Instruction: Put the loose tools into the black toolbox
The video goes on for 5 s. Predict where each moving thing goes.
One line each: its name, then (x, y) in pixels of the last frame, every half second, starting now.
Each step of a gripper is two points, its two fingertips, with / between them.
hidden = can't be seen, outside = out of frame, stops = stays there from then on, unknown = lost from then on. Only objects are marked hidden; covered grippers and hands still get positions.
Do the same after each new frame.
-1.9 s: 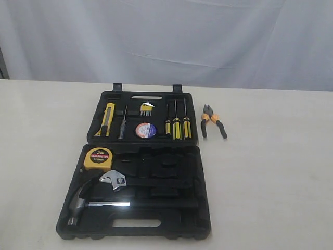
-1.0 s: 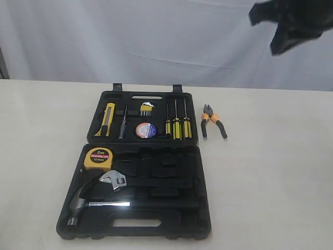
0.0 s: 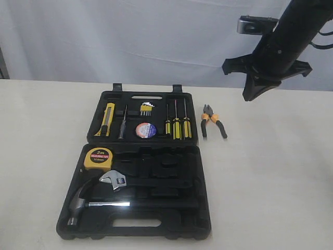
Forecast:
orange and black pliers: (212, 121) (212, 121) (212, 121) (212, 121) (212, 121) (212, 121) (212, 121) (212, 121) (224, 122) (240, 126) (207, 134)
robot's right gripper: (246, 97)/(246, 97) (242, 84)/(242, 84) (236, 76)/(236, 76) (216, 91)/(216, 91) (212, 102)/(212, 102) (201, 106)/(220, 100) (197, 109)/(219, 105) (196, 114)/(218, 110) (212, 114)/(222, 113) (230, 110)/(237, 104) (179, 99)/(182, 90)

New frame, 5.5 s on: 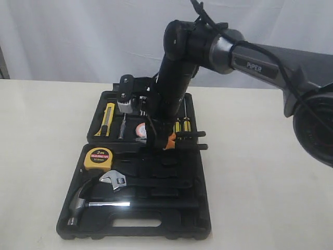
orange and black pliers: (173, 141) (164, 154) (156, 159) (153, 159) (155, 161) stops
robot's right gripper: (149, 145)/(150, 134) (140, 160)/(138, 148) (128, 157)/(127, 145) (130, 160)/(131, 148) (133, 162)/(134, 146) (125, 162)/(128, 144) (139, 124)/(139, 124) (143, 68)/(144, 68) (136, 44)/(137, 44) (108, 43)/(108, 43) (64, 23)/(64, 23)

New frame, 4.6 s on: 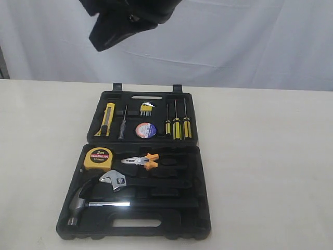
orange and black pliers: (155, 162) (155, 162) (155, 162) (155, 162) (155, 162) (155, 162) (155, 162) (156, 161) (165, 191) hidden hidden
black toolbox: (138, 166) (138, 166) (138, 166) (138, 166) (138, 166) (138, 166) (139, 165) (140, 164) (146, 189) (161, 203) (166, 191)
robot's right gripper: (95, 40)/(95, 40) (63, 20)/(63, 20) (101, 190)/(101, 190) (116, 242)/(116, 242) outside/(118, 241) outside/(133, 227) (129, 249)/(134, 218) (134, 234)/(137, 221) outside/(128, 241) (147, 242)/(148, 227) (165, 132)/(167, 125)

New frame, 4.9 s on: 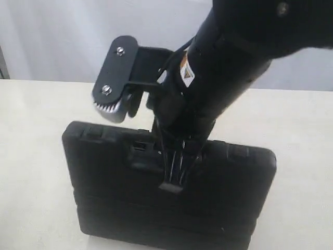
black toolbox: (168, 190) (162, 195) (162, 194) (166, 178) stops
robot's right gripper: (160, 151)/(162, 143) (176, 155)/(178, 149) (173, 155)/(180, 135) (175, 132)/(182, 112) (175, 129)/(185, 106) (198, 101)/(213, 83) (288, 15)/(312, 9) outside outside outside outside

